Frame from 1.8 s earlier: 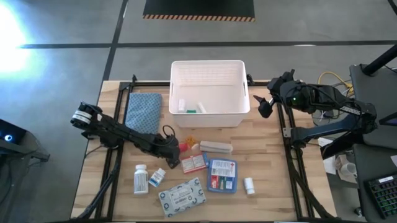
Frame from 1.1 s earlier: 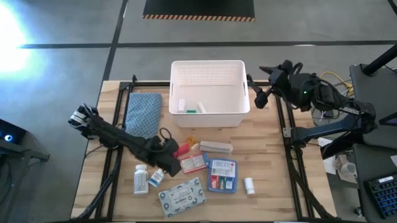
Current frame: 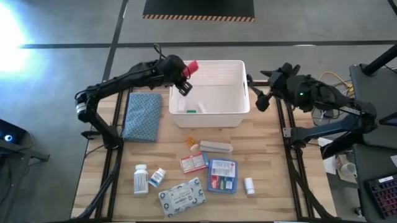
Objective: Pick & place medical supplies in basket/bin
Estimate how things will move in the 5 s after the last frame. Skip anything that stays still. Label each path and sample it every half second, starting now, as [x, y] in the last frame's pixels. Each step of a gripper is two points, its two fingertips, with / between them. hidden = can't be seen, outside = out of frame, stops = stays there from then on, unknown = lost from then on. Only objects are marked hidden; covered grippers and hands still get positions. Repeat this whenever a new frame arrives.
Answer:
red tube: [190, 69] [194, 99] stops
orange pill bottle with white cap: [192, 144] [192, 144] [192, 144] hidden hidden hidden hidden hidden [228, 94] [233, 97] [233, 97]
robot's left gripper: [180, 76]/[184, 79] [175, 92]/[181, 102] [188, 135]/[183, 144] [195, 138]/[190, 146] [192, 141]/[187, 148] [191, 141]/[189, 146] [203, 97]/[205, 104] [191, 71]/[196, 80] [187, 84]/[194, 94] [186, 135]/[190, 149] [164, 146]/[169, 161]
robot's right gripper: [250, 86]/[260, 73] [244, 89]/[253, 75] [245, 86]/[255, 72] [248, 92]/[257, 79] [248, 92]/[257, 79] [249, 92]/[258, 79] [254, 90]/[263, 77] [258, 114]/[265, 103] [263, 143]/[271, 135] [254, 172]/[265, 167] [243, 183]/[255, 178]

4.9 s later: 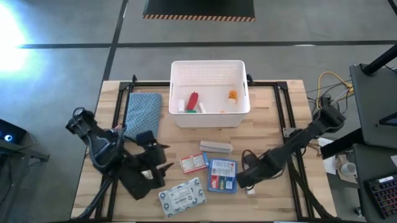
small plain white bottle: [249, 186] [252, 186] [254, 187] hidden hidden hidden hidden [241, 184] [238, 185] [237, 186] hidden
robot's left gripper: [169, 147]/[174, 161] [153, 150]/[158, 164] [150, 148]/[157, 160] [151, 146]/[158, 156] [159, 155]/[165, 164] [160, 153]/[166, 161] [161, 155]/[167, 163] [164, 160]/[170, 167] [165, 166]/[171, 175] [163, 170]/[168, 179] [163, 170]/[168, 179]
robot's right gripper: [245, 183]/[257, 178] [244, 184]/[256, 179] [253, 178]/[255, 177] [253, 178]/[254, 170] [255, 180]/[246, 169] [254, 181]/[245, 169] [254, 181]/[242, 175] [250, 182]/[243, 176] [243, 186]/[241, 176] [243, 194]/[235, 182] [242, 192]/[235, 182]

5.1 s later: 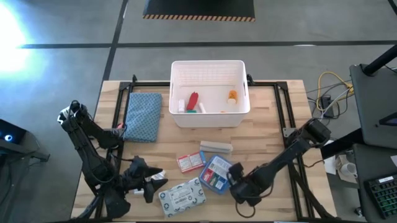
small plain white bottle: hidden hidden [203, 133] hidden hidden hidden [219, 87] stops
robot's left gripper: [163, 170]/[168, 179] [162, 171]/[167, 180] [158, 166]/[164, 176] [159, 162]/[164, 171] [163, 155]/[170, 162] [159, 152]/[166, 160] stops
robot's right gripper: [240, 191]/[235, 181] [235, 187]/[234, 180] [208, 151]/[211, 143] [210, 89]/[214, 83] [212, 91]/[216, 79] [222, 134]/[221, 119] [235, 152]/[239, 139] [231, 157]/[232, 144] [227, 157]/[228, 144] [222, 157]/[225, 145] [220, 153]/[223, 145]

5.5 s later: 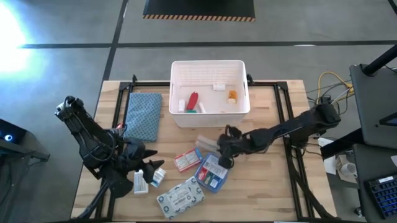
long grey bandage pack: [211, 146] [209, 114] [220, 104] stops
large white medicine bottle: [141, 180] [141, 180] [141, 180] [141, 180] [142, 180] [143, 179] [145, 177] [140, 170] [140, 168] [165, 131] [184, 94]
robot's left gripper: [158, 152]/[164, 160] [158, 152]/[165, 160] [159, 154]/[165, 162] [137, 181]/[147, 182] [131, 179]/[142, 181] [137, 182]/[147, 184] [138, 177]/[148, 179] [135, 173]/[147, 176] [137, 172]/[146, 174] [159, 134]/[167, 141] [186, 86]/[193, 94]
robot's right gripper: [218, 149]/[219, 146] [214, 97]/[219, 91] [212, 98]/[220, 85] [229, 108]/[241, 98] [228, 110]/[240, 101] [226, 109]/[239, 101] [226, 109]/[238, 101] [226, 109]/[238, 101] [226, 107]/[239, 98] [232, 103]/[244, 92] [240, 108]/[251, 97]

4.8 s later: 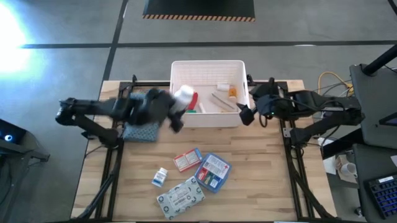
large white medicine bottle: [181, 100] [189, 85] [223, 99] [219, 107] [211, 109] stops
small white bottle with blue label: [159, 177] [159, 177] [159, 177] [159, 177] [160, 178] [161, 171] [162, 162] [178, 97] [198, 93] [208, 95] [208, 95]
robot's left gripper: [177, 101]/[184, 110] [185, 87]/[194, 94] [170, 102]/[179, 112] [145, 159]/[158, 166] [152, 179]/[165, 185] [152, 174]/[165, 180] [154, 169]/[161, 172] [174, 95]/[182, 100] [185, 80]/[196, 90] [172, 147]/[176, 162] [176, 159]/[182, 171]
robot's right gripper: [237, 104]/[249, 93] [242, 112]/[254, 101] [242, 111]/[254, 100] [242, 110]/[254, 99] [241, 110]/[253, 99] [241, 110]/[253, 99] [241, 111]/[252, 100] [243, 105]/[255, 93] [246, 109]/[257, 97] [244, 117]/[254, 105] [235, 148]/[241, 135]

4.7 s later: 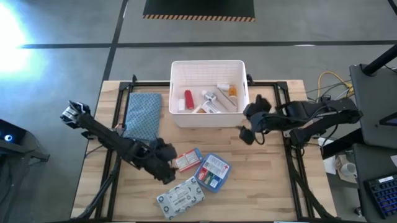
robot's left gripper: [174, 154]/[178, 167] [172, 156]/[178, 167] [173, 151]/[180, 159] [176, 153]/[182, 162] [174, 155]/[180, 163] [176, 154]/[182, 161] [178, 157]/[182, 164] [178, 162]/[181, 168] [175, 161]/[179, 167] [173, 160]/[178, 166] [178, 161]/[182, 166]
robot's right gripper: [237, 126]/[245, 113] [236, 161]/[241, 148] [199, 177]/[205, 165] [188, 172]/[193, 158] [192, 171]/[195, 158] [193, 162]/[196, 150] [194, 163]/[196, 150] [192, 161]/[195, 148] [189, 159]/[193, 147] stops

